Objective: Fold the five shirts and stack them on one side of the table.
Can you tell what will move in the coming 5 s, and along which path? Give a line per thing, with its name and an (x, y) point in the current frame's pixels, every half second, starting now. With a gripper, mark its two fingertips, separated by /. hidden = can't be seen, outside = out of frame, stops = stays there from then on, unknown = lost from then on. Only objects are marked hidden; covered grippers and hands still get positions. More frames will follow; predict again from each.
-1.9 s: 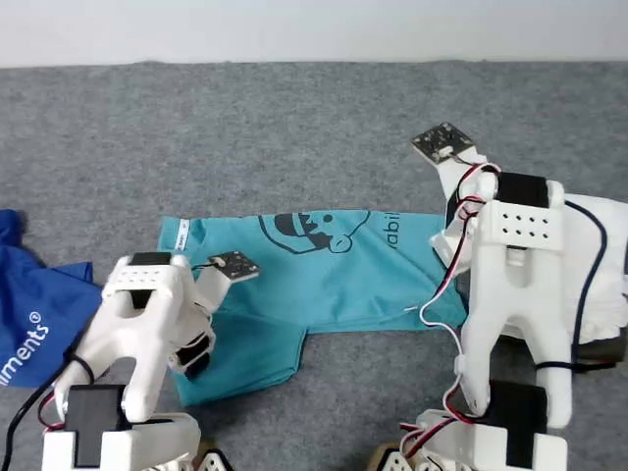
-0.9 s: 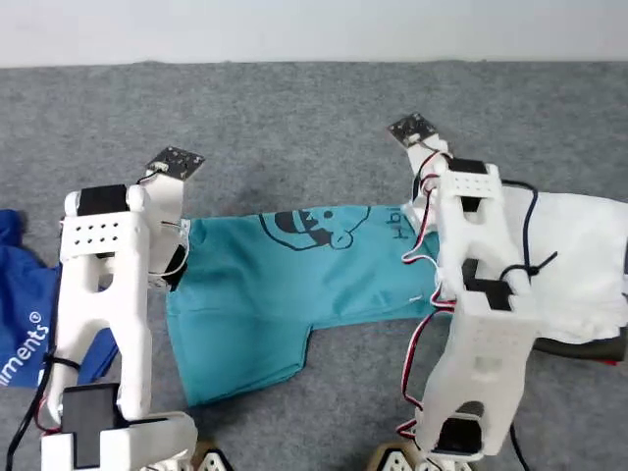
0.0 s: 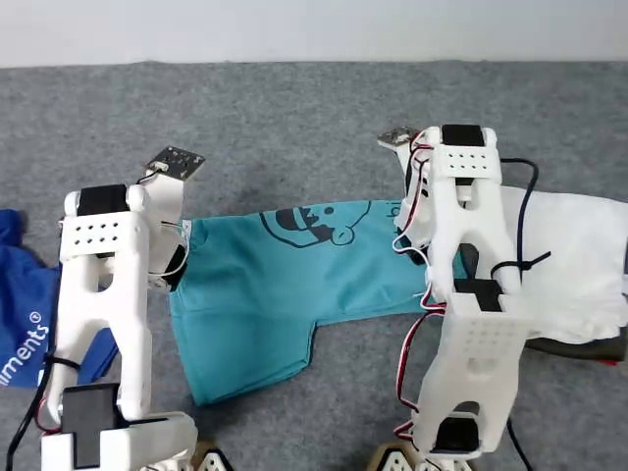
teal shirt: (302, 281) (302, 281) (302, 281) (302, 281) (302, 281) (302, 281) (302, 281) (302, 281) (299, 286) (306, 280) (314, 272)
left gripper: (170, 289)/(176, 290) (170, 291)/(176, 292) (170, 292)/(176, 293) (167, 290)/(173, 291) (126, 284)/(134, 284) (51, 304)/(59, 304) (20, 321)/(28, 322) stops
right gripper: (421, 265)/(428, 262) (400, 288)/(407, 286) (422, 275)/(429, 271) (430, 282)/(437, 279) (411, 285)/(419, 281) (331, 332)/(340, 321) (260, 390)/(270, 364) (238, 403)/(247, 374) (234, 396)/(239, 381) (242, 344)/(244, 337) (250, 287)/(253, 280)

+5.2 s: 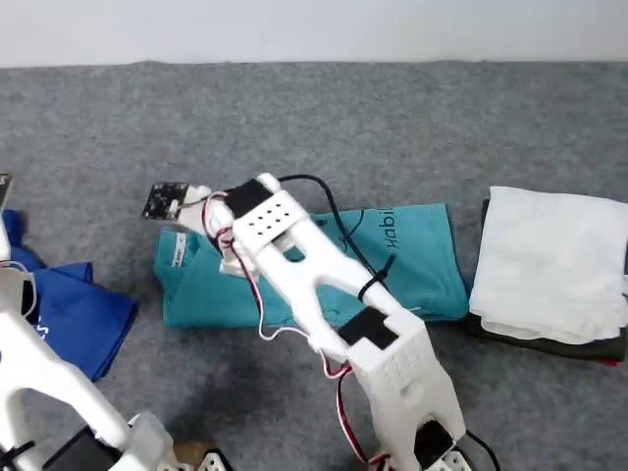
teal shirt: (315, 271) (315, 271) (315, 271) (315, 271) (315, 271) (309, 270) (283, 269) (259, 270) (244, 272) (235, 273) (234, 275)
left gripper: (22, 322)/(29, 323) (22, 322)/(29, 323) (33, 324)/(41, 324) (48, 326)/(56, 326) (53, 327)/(60, 327) (53, 327)/(61, 327) (53, 327)/(61, 327) (56, 326)/(64, 326) (63, 325)/(70, 325) (67, 325)/(75, 325) (43, 339)/(51, 339)
right gripper: (251, 271)/(255, 264) (277, 279)/(289, 258) (345, 264)/(364, 248) (416, 256)/(442, 245) (429, 266)/(451, 259) (412, 266)/(423, 261) (345, 254)/(352, 249) (279, 251)/(285, 246) (232, 264)/(238, 258) (199, 272)/(212, 256) (243, 266)/(256, 254)

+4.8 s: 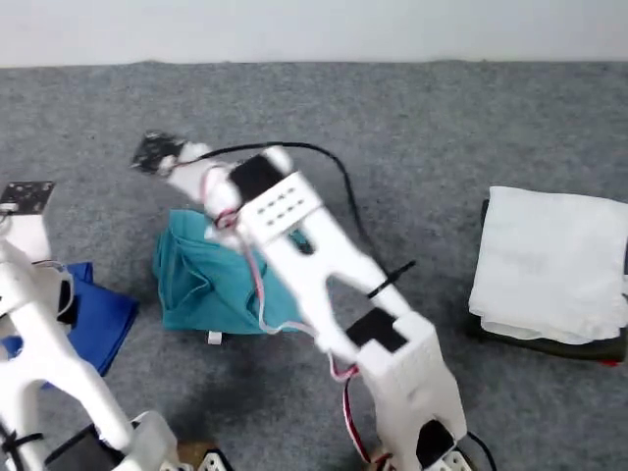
teal shirt: (234, 273) (234, 278) (233, 279) (233, 278) (233, 278) (233, 278) (233, 278) (233, 278) (234, 279) (271, 270) (318, 258)
left gripper: (65, 326)/(73, 326) (10, 359)/(18, 359) outside outside outside outside outside outside outside outside outside
right gripper: (234, 254)/(252, 237) (255, 285)/(262, 279) (198, 280)/(203, 273) (185, 309)/(189, 302) (202, 293)/(206, 286) (253, 247)/(259, 242) (283, 234)/(289, 229) (283, 274)/(292, 269) (272, 308)/(313, 287) (316, 290)/(350, 272) (374, 262)/(390, 251)

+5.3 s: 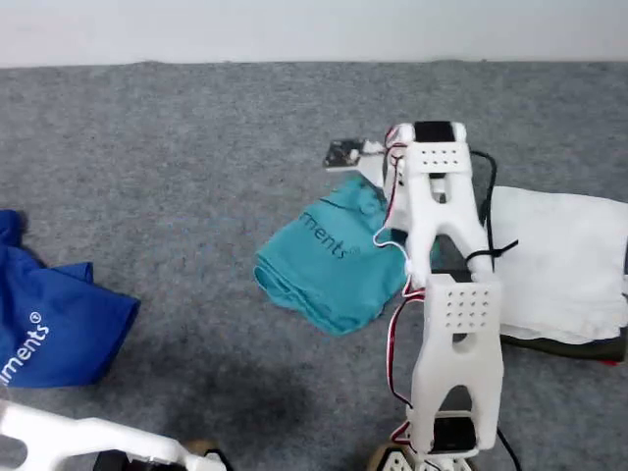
teal shirt: (345, 251) (334, 248) (330, 246) (329, 247) (328, 249) (327, 250) (326, 252) (326, 252) (326, 252) (326, 250) (364, 243)
left gripper: outside outside outside outside outside outside outside (6, 394)/(14, 394) (19, 391)/(27, 391) stops
right gripper: (408, 245)/(414, 238) (379, 217)/(392, 208) (360, 223)/(375, 215) (348, 274)/(357, 270) (338, 310)/(346, 306) (329, 299)/(337, 295) (331, 293)/(342, 289) (349, 261)/(377, 259) (335, 242)/(374, 248) (335, 248)/(356, 251) (376, 246)/(386, 247)

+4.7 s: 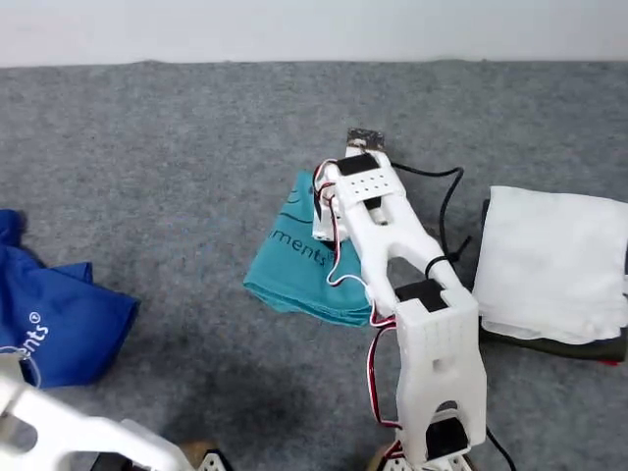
teal shirt: (326, 249) (390, 238) (454, 227) (508, 220) (518, 231) (529, 242) (538, 250) (546, 264) (548, 269) stops
left gripper: (22, 391)/(29, 391) (22, 391)/(29, 391) (22, 391)/(29, 391) (22, 390)/(30, 390) (25, 386)/(33, 386) (27, 382)/(35, 382) (29, 379)/(37, 379) (29, 379)/(37, 379) (28, 377)/(36, 377) (43, 359)/(52, 357) (84, 328)/(112, 324)
right gripper: (337, 252)/(346, 253) (402, 242)/(412, 243) (468, 232)/(477, 233) (523, 225)/(533, 227) (536, 233)/(552, 236) (550, 240)/(571, 245) (546, 260)/(566, 264) (541, 300)/(552, 303) (548, 277)/(558, 279) (535, 286)/(544, 288) (517, 316)/(526, 318)

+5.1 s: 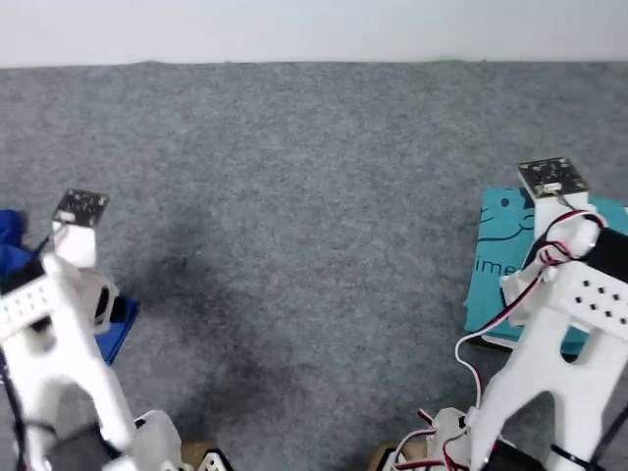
royal blue shirt: (51, 314) (51, 314) (55, 310) (49, 278) (107, 248) (246, 241) (192, 259) (193, 267) (195, 276) (197, 282) (199, 282)
left gripper: (92, 322)/(124, 317) (120, 313)/(155, 313) (148, 308)/(155, 309) (103, 236)/(111, 236) (146, 185)/(156, 185) (251, 172)/(262, 171) (110, 202)/(121, 203) (108, 252)/(119, 253) (106, 302)/(116, 303) (104, 342)/(114, 344) (105, 343)/(115, 345)
right gripper: (513, 322)/(522, 324) (508, 329)/(517, 331) (508, 329)/(517, 331) (511, 343)/(520, 344) (501, 363)/(510, 364) (479, 381)/(488, 380) (437, 372)/(447, 366) (390, 340)/(404, 329) (344, 307)/(360, 292) (307, 279)/(325, 262) (310, 272)/(324, 259)

